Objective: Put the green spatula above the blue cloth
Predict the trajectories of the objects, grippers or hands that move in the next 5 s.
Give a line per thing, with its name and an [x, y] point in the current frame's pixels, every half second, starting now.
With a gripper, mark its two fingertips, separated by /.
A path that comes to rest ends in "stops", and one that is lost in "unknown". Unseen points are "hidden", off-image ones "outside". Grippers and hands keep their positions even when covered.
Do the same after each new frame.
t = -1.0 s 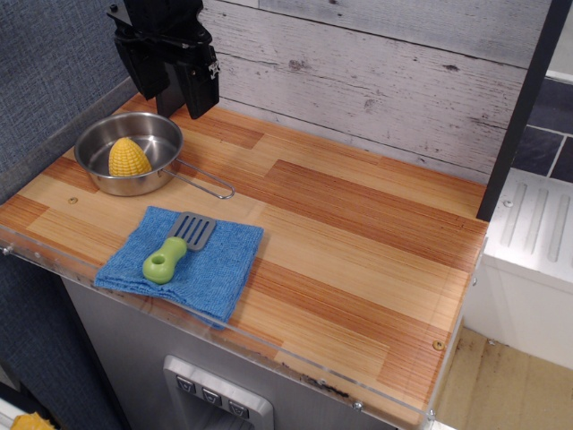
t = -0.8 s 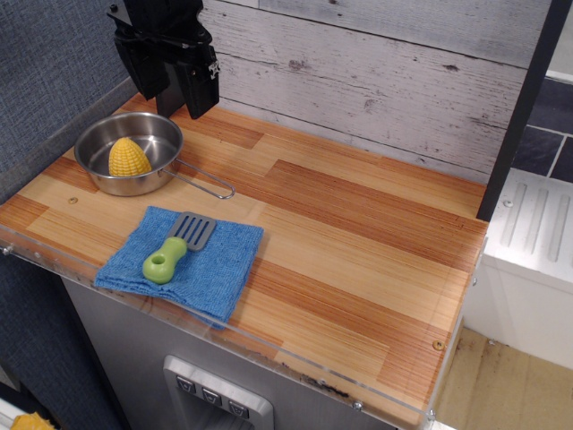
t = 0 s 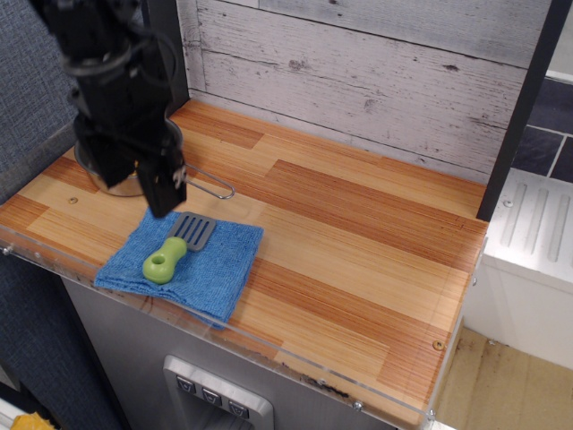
spatula with green handle: [179, 245] [179, 245] [179, 245] [179, 246] [181, 250] [196, 236] [259, 184] [257, 166] [256, 149] [252, 153] [251, 155]
black robot gripper: [113, 184]/[164, 214] [131, 213]/[183, 246] [148, 236]/[196, 267] [150, 239]/[190, 267] [159, 250]/[179, 262] [175, 234]/[195, 247] [239, 184]/[259, 196] [239, 166]/[258, 177] [238, 148]/[257, 159] [233, 146]/[261, 159] [216, 117]/[263, 140]

